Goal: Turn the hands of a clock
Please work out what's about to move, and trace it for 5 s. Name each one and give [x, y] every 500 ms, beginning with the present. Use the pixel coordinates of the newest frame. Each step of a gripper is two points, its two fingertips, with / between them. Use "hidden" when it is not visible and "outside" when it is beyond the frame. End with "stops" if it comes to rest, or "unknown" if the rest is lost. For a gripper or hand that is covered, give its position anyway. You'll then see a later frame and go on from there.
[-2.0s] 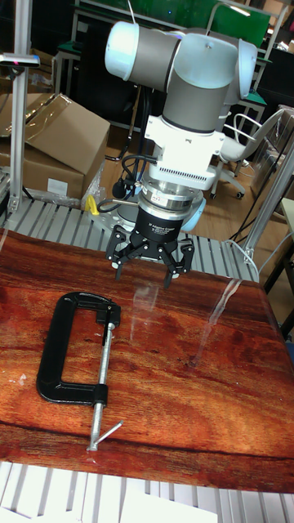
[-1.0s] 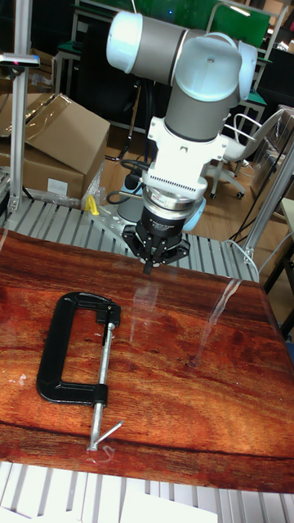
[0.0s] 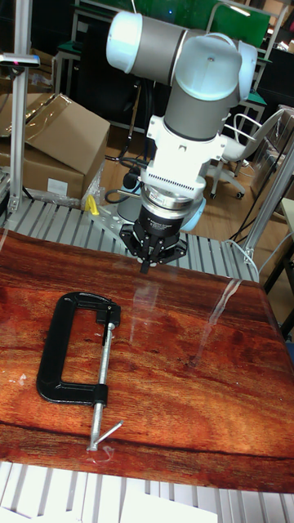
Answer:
black two-finger gripper: [142, 273]/[146, 273] [142, 276]/[146, 277] [142, 283]/[146, 284] [136, 296]/[140, 297] [120, 316]/[124, 317] [114, 328]/[118, 329] [115, 336]/[119, 336] [116, 339]/[120, 340] [116, 342]/[119, 342] [111, 340]/[114, 340] [105, 335]/[109, 335]

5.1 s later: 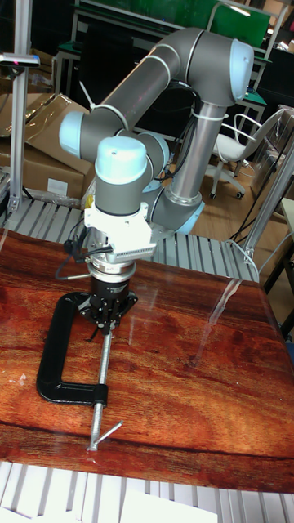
thin black clock hand: [102, 322] [98, 320] [97, 318] [96, 318] [96, 318] [96, 318] [95, 317] [94, 315] [93, 312] [92, 309] [92, 308]
black two-finger gripper: [104, 335]/[107, 334] [99, 333]/[103, 332] [97, 330]/[100, 329] [94, 326]/[98, 325] [93, 323]/[96, 322] [93, 328]/[96, 327] [89, 331]/[93, 330] [85, 332]/[88, 332] [83, 325]/[86, 324] [83, 318]/[86, 317] [83, 314]/[87, 313]

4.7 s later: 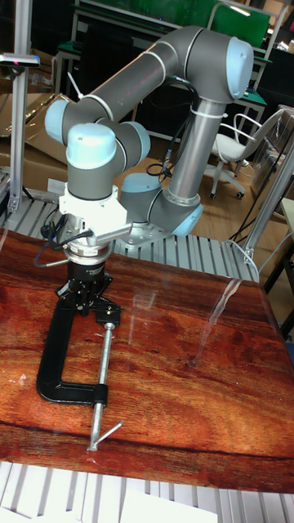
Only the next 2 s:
black two-finger gripper: [83, 316]/[87, 315] [83, 313]/[87, 312] [85, 304]/[89, 304] [138, 311]/[142, 312] [159, 314]/[163, 315]

